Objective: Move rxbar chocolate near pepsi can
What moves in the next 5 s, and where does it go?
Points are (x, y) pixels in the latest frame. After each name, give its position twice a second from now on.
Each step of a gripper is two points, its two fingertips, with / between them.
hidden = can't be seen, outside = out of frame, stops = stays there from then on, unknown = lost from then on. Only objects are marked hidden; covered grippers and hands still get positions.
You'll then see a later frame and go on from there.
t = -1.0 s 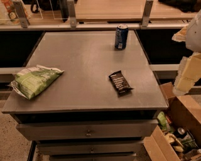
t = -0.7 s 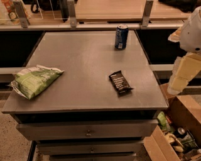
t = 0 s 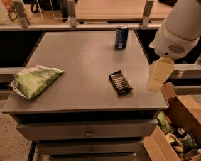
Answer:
black rxbar chocolate bar: (120, 82) (120, 82) (120, 82) (120, 82) (120, 82) (120, 82) (120, 82) (120, 83) (120, 83) (122, 84) (126, 84)
robot gripper with yellow fingers: (153, 89)/(151, 46) (138, 100)/(141, 57) (125, 108)/(132, 68) (117, 107)/(126, 71) (111, 104)/(122, 72) (108, 103)/(121, 73) (107, 102)/(121, 74) (110, 98)/(121, 76) (111, 96)/(122, 77) (115, 90)/(123, 80) (120, 89)/(126, 81)

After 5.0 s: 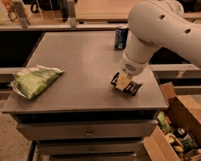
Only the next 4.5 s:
black rxbar chocolate bar: (126, 84) (133, 80) (132, 73) (125, 65) (121, 59) (122, 55) (124, 51) (125, 50) (128, 51) (128, 53)
robot gripper with yellow fingers: (120, 89)/(126, 81) (126, 86)/(132, 78) (126, 79)/(131, 72) (120, 71)/(125, 64) (117, 65)/(121, 58) (118, 60)/(122, 54) (121, 55)/(125, 50) (122, 54)/(126, 49) (124, 54)/(128, 49) (124, 55)/(129, 48)

